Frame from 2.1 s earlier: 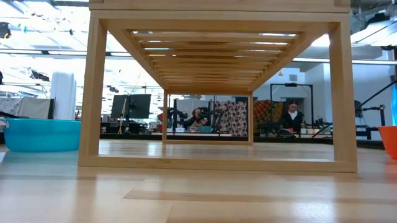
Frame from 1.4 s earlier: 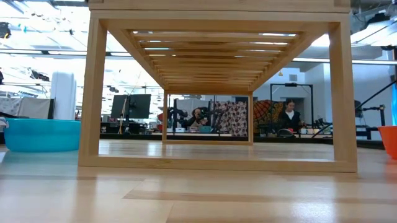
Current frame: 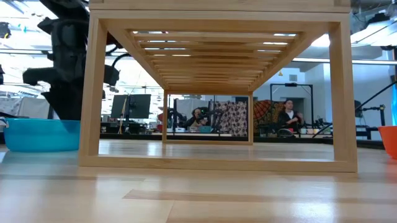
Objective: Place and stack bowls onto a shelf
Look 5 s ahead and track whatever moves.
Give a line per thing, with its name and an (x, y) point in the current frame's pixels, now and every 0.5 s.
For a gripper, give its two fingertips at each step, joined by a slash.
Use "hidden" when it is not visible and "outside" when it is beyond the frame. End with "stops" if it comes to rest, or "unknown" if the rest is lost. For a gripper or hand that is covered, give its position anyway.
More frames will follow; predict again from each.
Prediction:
blue bowl: (48, 135) (61, 133) (114, 59) hidden hidden hidden hidden hidden hidden hidden hidden
left gripper: (69, 131)/(84, 131) (75, 129)/(79, 129) (126, 55)/(130, 55) outside outside outside outside outside outside outside outside

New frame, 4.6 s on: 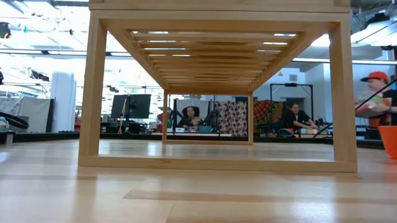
orange bowl: (393, 142) (393, 142) (393, 142) (393, 142) (393, 139) (392, 127) (392, 133) (391, 138) (390, 142) (390, 142) (372, 79)
right gripper: outside outside (345, 45)/(349, 45) (368, 79)/(372, 79) outside outside outside (396, 127)/(396, 124) (396, 127)/(396, 125) (395, 133)/(396, 133) outside

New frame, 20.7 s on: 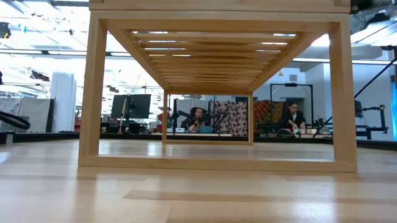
left gripper: outside outside outside outside (106, 24)/(107, 27) (101, 38)/(103, 42) (100, 51)/(102, 54) (99, 61)/(101, 64) stops
right gripper: outside outside outside outside outside outside outside (319, 30)/(321, 33) (318, 36)/(320, 39) (318, 42)/(319, 45) (318, 47)/(319, 50)

